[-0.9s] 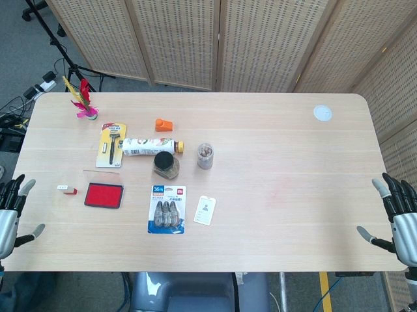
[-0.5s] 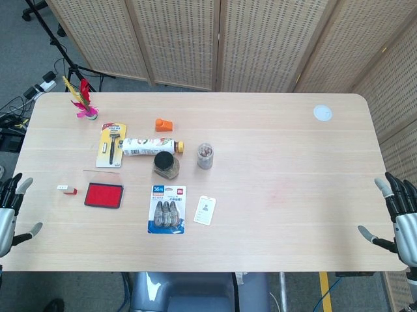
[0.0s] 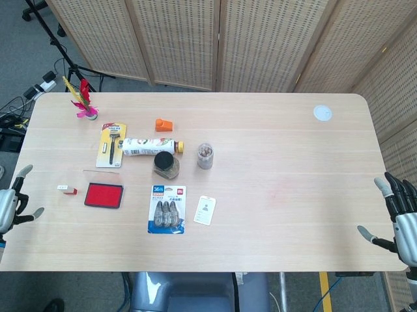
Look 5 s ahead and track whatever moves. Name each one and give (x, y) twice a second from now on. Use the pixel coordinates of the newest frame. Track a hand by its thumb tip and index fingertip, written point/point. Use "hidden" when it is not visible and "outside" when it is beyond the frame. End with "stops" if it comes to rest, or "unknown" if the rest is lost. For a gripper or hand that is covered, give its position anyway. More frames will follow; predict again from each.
small white and red stamp: (67, 190) (67, 190) (67, 190) (67, 190) (67, 190) (67, 190) (69, 189) (76, 190) (85, 192) (91, 195) (94, 195)
left robot hand: (43, 209)/(32, 166) (49, 198)/(45, 173) (56, 193)/(56, 179) (62, 192)/(62, 181) (63, 191)/(64, 182) (64, 192)/(64, 185) (65, 191)/(65, 186) (72, 192)/(72, 187) (81, 195)/(82, 189) (88, 197)/(88, 191) (91, 197)/(91, 191)
right robot hand: (358, 226)/(375, 179) (358, 226)/(375, 178) (359, 226)/(376, 178) (360, 225)/(377, 177) (360, 225)/(378, 177) (360, 224)/(379, 176) (360, 225)/(379, 176) (362, 224)/(381, 176) (363, 223)/(384, 175) stops

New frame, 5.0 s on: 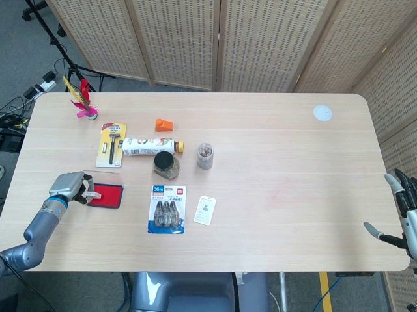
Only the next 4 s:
small white and red stamp: (94, 195) (94, 194) (94, 195) (76, 192) (67, 195) (66, 197) (66, 199) stops
left robot hand: (91, 197)/(91, 191) (93, 197)/(93, 191) (93, 197)/(93, 191) (72, 194)/(72, 188) (63, 197)/(63, 191) (62, 198)/(62, 193) stops

